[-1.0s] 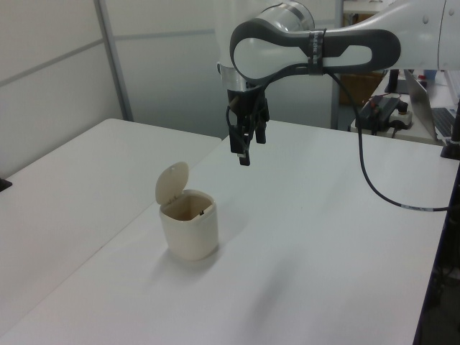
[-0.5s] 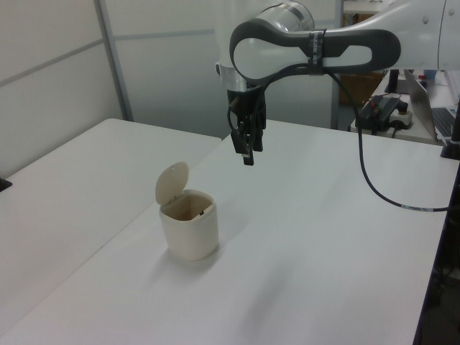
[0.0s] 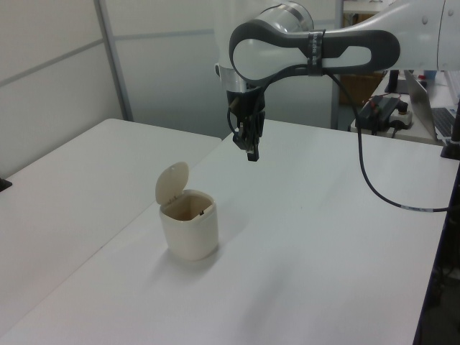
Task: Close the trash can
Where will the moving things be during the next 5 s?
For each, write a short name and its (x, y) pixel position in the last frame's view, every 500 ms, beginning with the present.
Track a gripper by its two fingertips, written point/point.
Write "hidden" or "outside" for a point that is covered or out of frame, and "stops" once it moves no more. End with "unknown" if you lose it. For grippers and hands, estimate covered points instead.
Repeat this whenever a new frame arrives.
cream trash can lid: (172, 183) (172, 183) (172, 183) (174, 185) (180, 194) (185, 203) stops
gripper: (254, 158)/(253, 159) (226, 154)/(226, 154) (181, 140)/(181, 140) (172, 160)/(172, 161) (195, 185)/(195, 185) (197, 210)/(197, 210) (197, 208)/(196, 208) (220, 181)/(220, 181) (246, 159)/(244, 161) (251, 152)/(241, 166) (255, 141)/(239, 161)

